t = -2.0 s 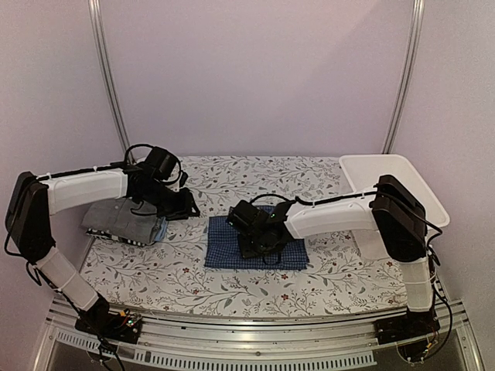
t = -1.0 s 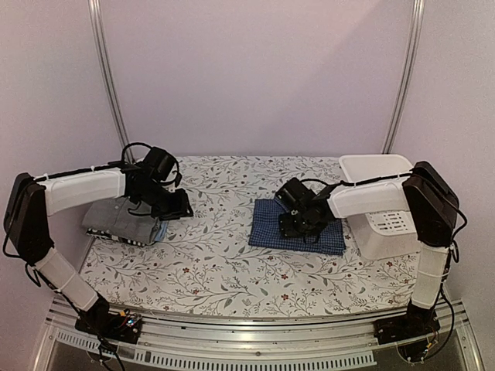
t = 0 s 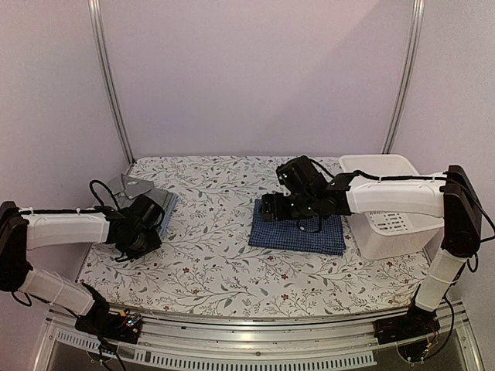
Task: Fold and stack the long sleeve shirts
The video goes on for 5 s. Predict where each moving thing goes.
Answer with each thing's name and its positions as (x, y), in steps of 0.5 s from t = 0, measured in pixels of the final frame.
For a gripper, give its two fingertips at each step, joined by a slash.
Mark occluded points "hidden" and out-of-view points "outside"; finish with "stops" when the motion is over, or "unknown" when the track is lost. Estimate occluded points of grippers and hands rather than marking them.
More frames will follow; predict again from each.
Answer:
grey button-up shirt: (132, 207) (130, 203) (129, 202) (131, 200) (135, 203) (138, 208) (140, 213) (140, 213) (140, 213) (143, 206) (143, 193)
robot's left gripper: (143, 248)/(153, 243) (143, 239)/(151, 234) (147, 233)/(149, 232) (158, 212)/(158, 211) (158, 221)/(164, 218) (167, 235)/(187, 228) (163, 220)/(184, 211) (101, 203)/(115, 191) (108, 209)/(121, 197) (125, 198)/(126, 197) (131, 166)/(131, 165)
robot's right gripper: (260, 210)/(288, 209) (260, 212)/(288, 211) (259, 213)/(287, 212) (259, 215)/(287, 215) (256, 219)/(283, 218) (236, 218)/(262, 218) (203, 214)/(223, 217) (203, 220)/(222, 224) (206, 224)/(226, 227) stops

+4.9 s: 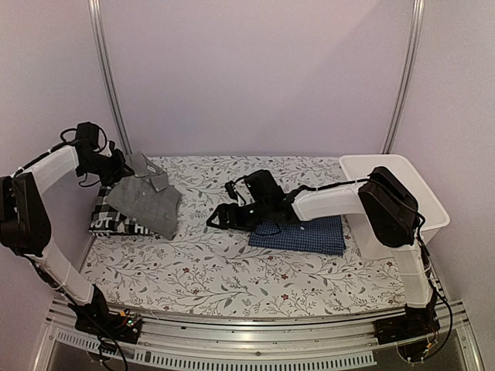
grey button-up shirt: (145, 198) (137, 178) (125, 188) (127, 197) (129, 198) (140, 198) (169, 208) (177, 211) stops
black-and-white plaid shirt with lettering: (125, 210) (125, 210) (125, 210) (125, 210) (125, 210) (135, 211) (164, 223) (172, 226) stops
light blue shirt: hidden (137, 206) (137, 206) (137, 206) (138, 207) (147, 210) (178, 222) (187, 225) stops
robot's left gripper: (132, 173)/(132, 173) (126, 154)/(126, 153) (104, 177)/(108, 173) (88, 194)/(107, 182) (97, 200)/(117, 187) (112, 204)/(131, 190) (144, 211)/(164, 196) (144, 218)/(165, 202) (131, 202)/(155, 188) (181, 182)/(208, 175) (243, 209)/(267, 207)
robot's right gripper: (208, 224)/(227, 226) (209, 223)/(229, 225) (209, 224)/(229, 226) (210, 226)/(231, 227) (213, 228)/(233, 229) (217, 231)/(238, 232) (223, 229)/(244, 230) (226, 226)/(248, 226) (238, 214)/(263, 214) (279, 213)/(306, 215) (308, 219)/(336, 222)

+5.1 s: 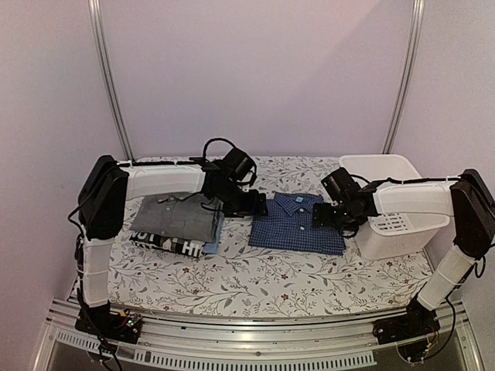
blue checked shirt: (298, 224) (298, 224) (294, 225) (284, 226) (282, 226) (280, 223) (260, 208) (227, 184) (198, 186) (181, 201) (172, 208)
robot's left gripper: (245, 215)/(267, 214) (250, 225)/(265, 225) (259, 228)/(260, 227) (241, 229)/(241, 229) (241, 229)/(241, 229) (247, 219)/(247, 219) (248, 194)/(248, 194) (205, 168)/(205, 168) (150, 180)/(150, 180) (133, 198)/(133, 198) (136, 214)/(136, 214)
robot's right gripper: (314, 220)/(342, 223) (322, 226)/(347, 228) (322, 226)/(347, 229) (310, 227)/(335, 230) (307, 226)/(322, 229) (310, 228)/(311, 228) (303, 199)/(304, 199) (260, 169)/(261, 170) (206, 181)/(207, 181) (194, 192)/(194, 192) (207, 216)/(216, 219)

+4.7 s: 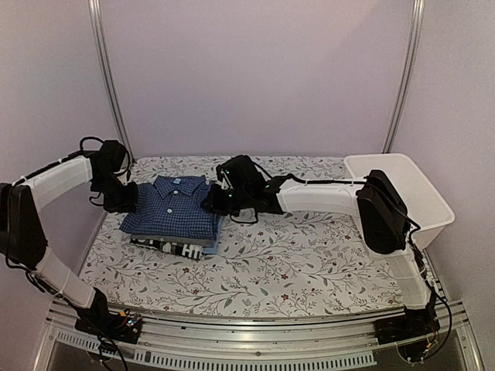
blue checked shirt: (172, 208) (172, 208) (172, 208) (172, 208) (172, 208) (171, 207) (155, 204) (134, 200) (122, 197) stops
grey button-up shirt: (176, 216) (176, 216) (176, 216) (176, 216) (176, 216) (175, 215) (159, 211) (137, 207) (125, 204) stops
black-and-white plaid shirt with lettering: (172, 229) (172, 229) (172, 229) (172, 229) (172, 229) (171, 228) (157, 223) (136, 218) (123, 216) stops
light blue shirt: (187, 225) (187, 225) (187, 225) (187, 225) (187, 225) (186, 224) (171, 221) (149, 216) (136, 213) stops
robot's left gripper: (133, 210)/(133, 210) (126, 213)/(136, 210) (128, 179)/(157, 172) (198, 195)/(229, 193) (232, 224)/(261, 227) (225, 230)/(253, 232) (212, 228)/(239, 229) (177, 218)/(202, 216) (164, 217)/(189, 214) (172, 201)/(197, 198) (186, 165)/(212, 163)
robot's right gripper: (201, 206)/(202, 206) (209, 213)/(221, 216) (214, 191)/(242, 194) (260, 187)/(290, 192) (280, 192)/(309, 199) (286, 198)/(316, 205) (286, 199)/(316, 206) (286, 199)/(316, 206) (286, 202)/(316, 208) (289, 202)/(319, 208) (298, 181)/(329, 186)

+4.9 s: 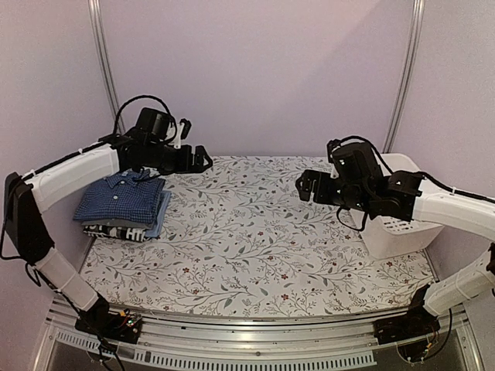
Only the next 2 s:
robot's left gripper: (186, 167)/(212, 164) (173, 165)/(198, 163) (161, 166)/(185, 164) stops
robot's right gripper: (297, 183)/(328, 189) (328, 154)/(357, 161) (340, 164)/(369, 169) stops

